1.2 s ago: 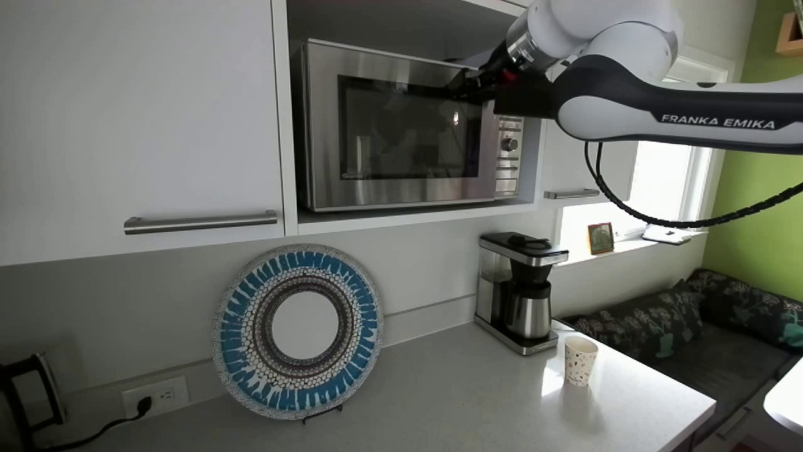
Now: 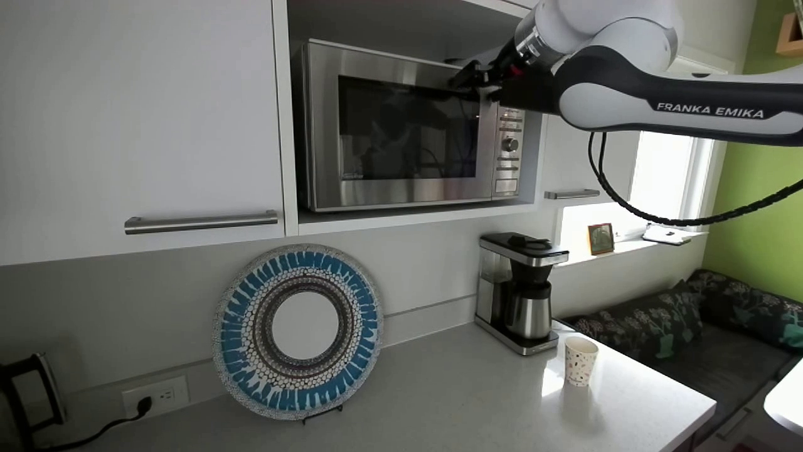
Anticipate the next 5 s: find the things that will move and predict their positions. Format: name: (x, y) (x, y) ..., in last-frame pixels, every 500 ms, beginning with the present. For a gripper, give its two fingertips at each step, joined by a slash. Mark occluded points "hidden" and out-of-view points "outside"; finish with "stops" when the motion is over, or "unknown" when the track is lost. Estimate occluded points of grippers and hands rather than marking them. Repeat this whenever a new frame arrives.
gripper: (489, 100)/(470, 97) (527, 112)/(488, 110) (538, 125)/(502, 124) (541, 147)/(510, 149) (538, 167)/(516, 168) (528, 172)/(523, 172) (524, 172)/(524, 172) (524, 172)/(524, 172) (525, 172)/(525, 172) (522, 173)/(522, 173) (516, 173)/(516, 173)

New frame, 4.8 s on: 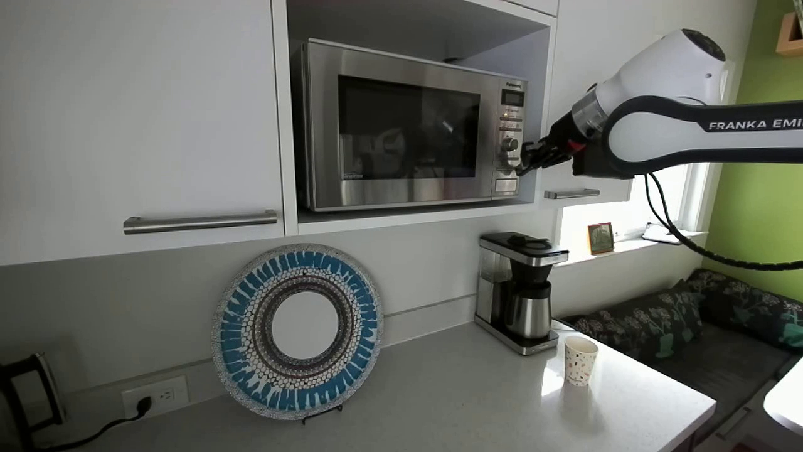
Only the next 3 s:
gripper: (518, 173)/(518, 173) (516, 174)/(516, 174) (519, 174)/(513, 174) (538, 165)/(515, 164) (564, 144)/(534, 144) (578, 134)/(548, 135) (600, 107)/(568, 109)

